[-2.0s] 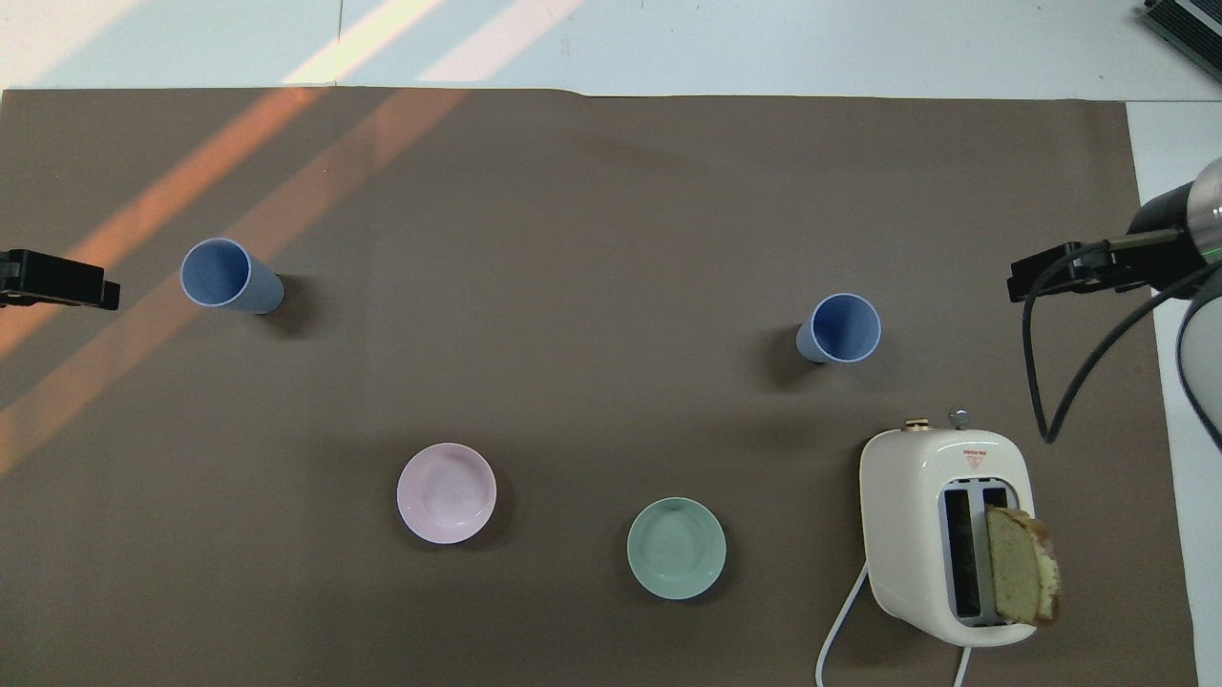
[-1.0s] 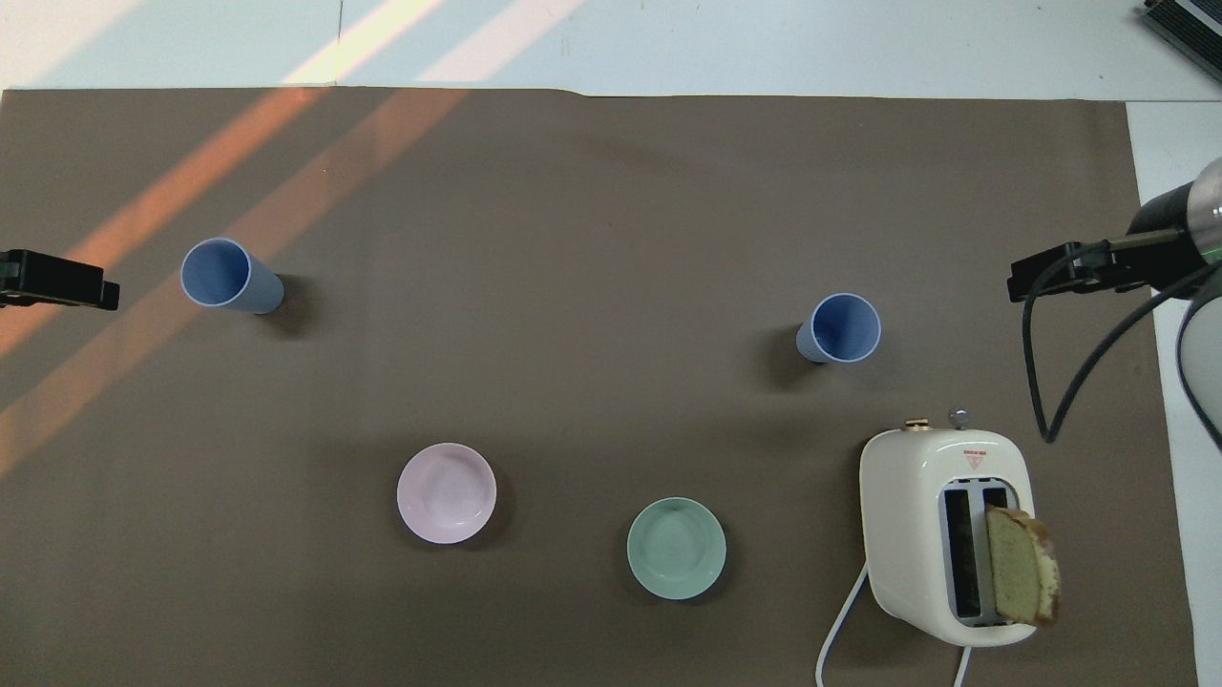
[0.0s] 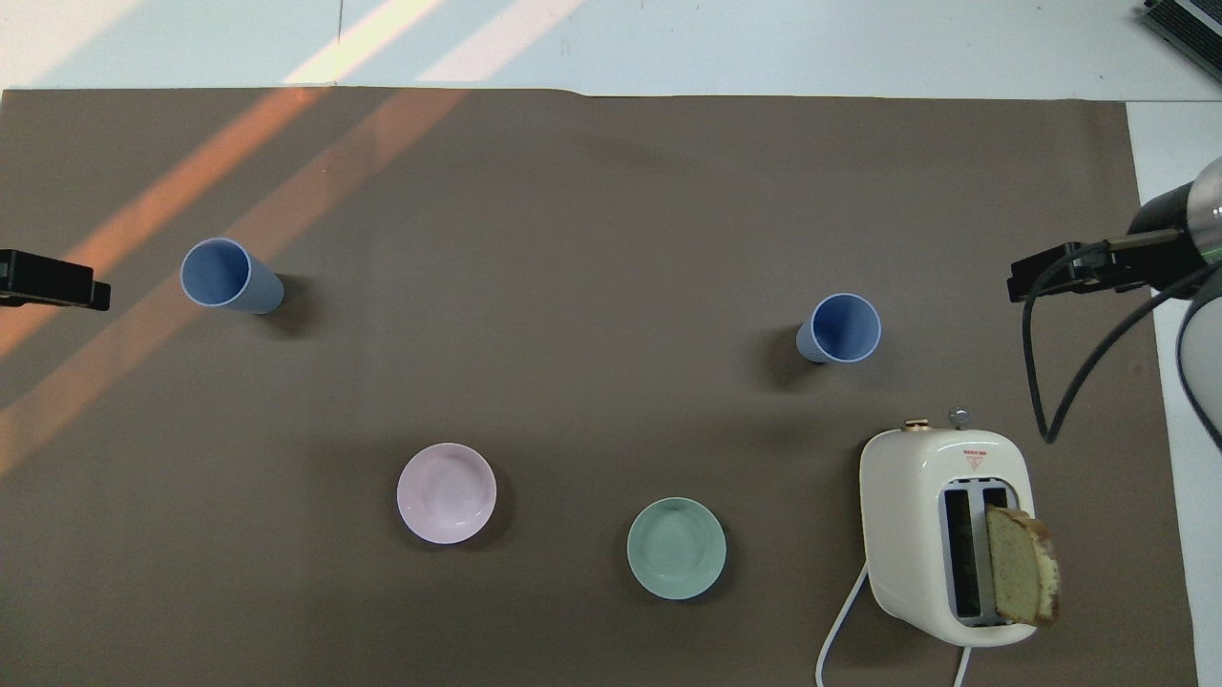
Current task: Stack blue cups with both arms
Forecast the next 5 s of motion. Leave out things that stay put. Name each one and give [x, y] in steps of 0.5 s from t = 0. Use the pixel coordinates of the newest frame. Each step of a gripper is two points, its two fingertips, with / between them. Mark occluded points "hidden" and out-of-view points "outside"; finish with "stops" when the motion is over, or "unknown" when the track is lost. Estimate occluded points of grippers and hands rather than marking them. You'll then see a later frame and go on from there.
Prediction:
blue cup: [229, 277] [229, 277] [229, 277] [229, 277] [231, 277] [234, 277] [371, 298] [460, 321] [556, 357] stops
robot's left gripper: [94, 296]/outside [96, 281]/outside [136, 253]/[43, 245] [202, 253]/[127, 247] [231, 283]/[185, 281] [211, 281]/[209, 281] [352, 300]/[350, 300] [495, 347]/[492, 347] [537, 354]/[502, 355] [487, 333]/[413, 335] [275, 291]/[189, 287]

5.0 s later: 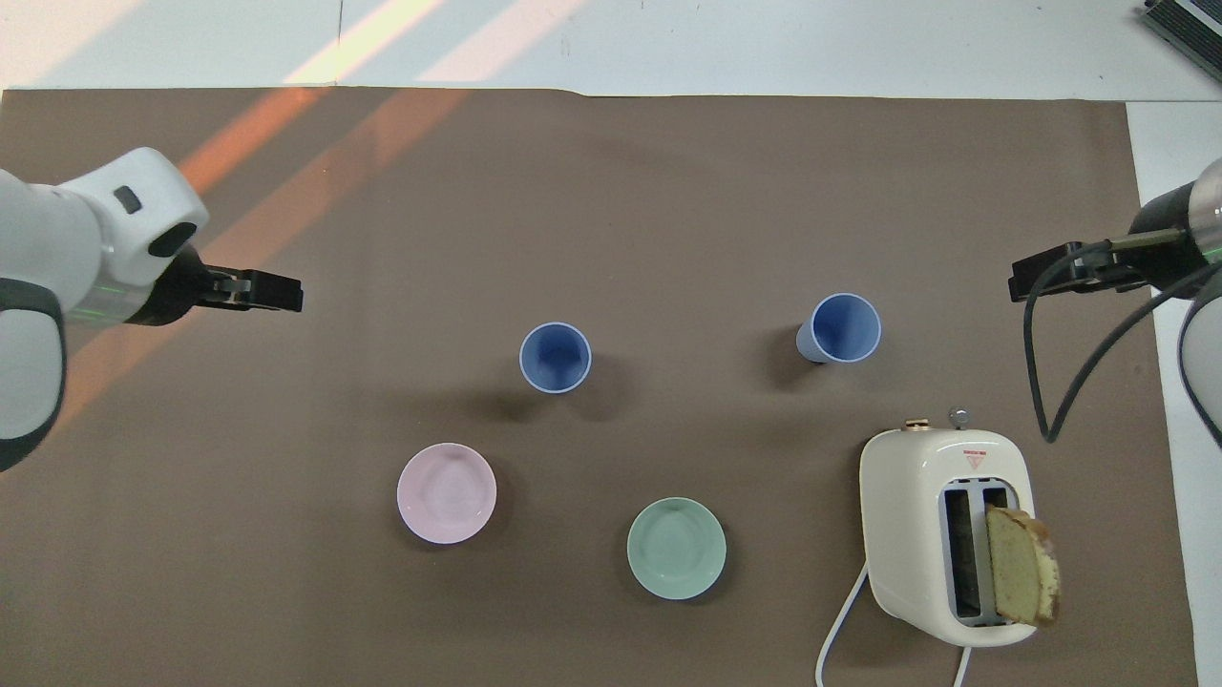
blue cup: [840, 328] [840, 328] [840, 328] [840, 328] [840, 328] [840, 327] [823, 320] [734, 310] [576, 345] [545, 346] [544, 344]
robot's left gripper: [294, 299]/[209, 295] [160, 265]/[60, 256] [161, 269]/[60, 259] [161, 273]/[61, 269] [137, 298]/[32, 295] [121, 307]/[10, 304] [117, 311]/[5, 308] [86, 318]/outside stops
robot's right gripper: [1120, 280]/[1020, 289] [1123, 280]/[1022, 288] [1096, 284]/[999, 294] [971, 312]/[892, 327] [927, 317]/[858, 327] [897, 325]/[857, 330] [873, 316]/[869, 316] [777, 309]/[773, 308] [628, 343]/[623, 343] [593, 346]/[589, 346] [593, 341]/[590, 341]

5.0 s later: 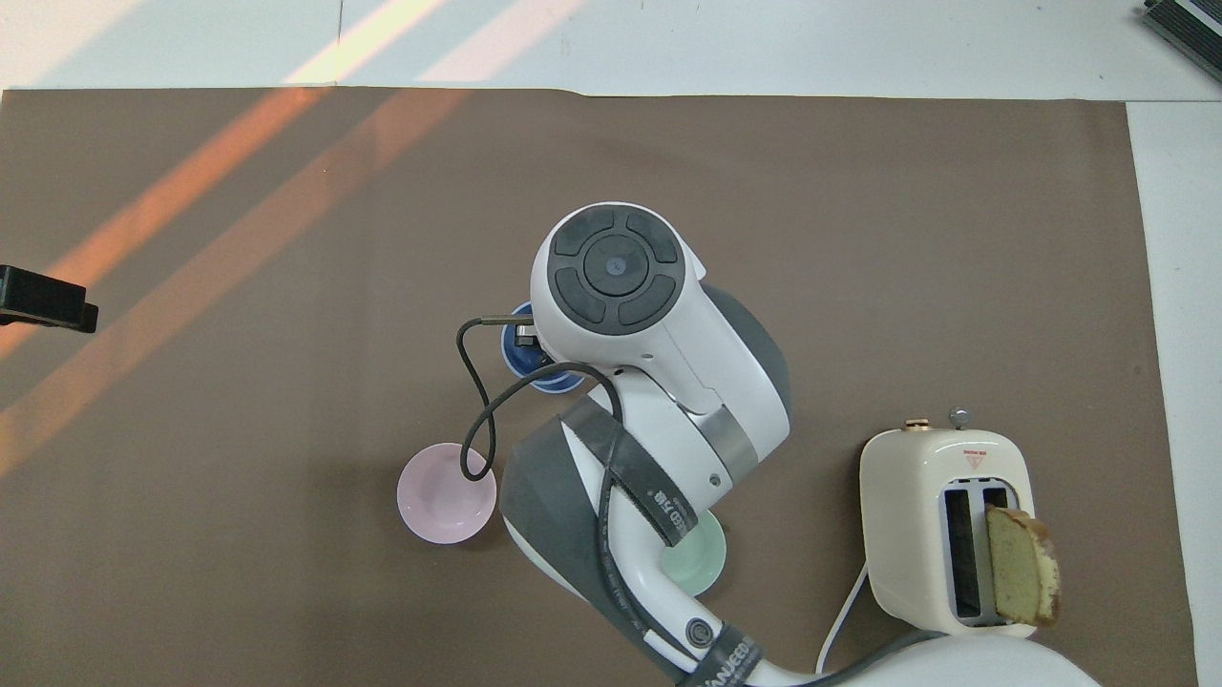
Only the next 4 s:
robot's right gripper: [594, 341]/[590, 341] [597, 350]/[593, 350] [623, 349]/[571, 345] [732, 333]/[644, 324] [948, 308]/[840, 309] [1133, 284]/[1021, 286] [1102, 286]/[1000, 290] [1111, 287]/[1009, 290] [1112, 287]/[1010, 290]

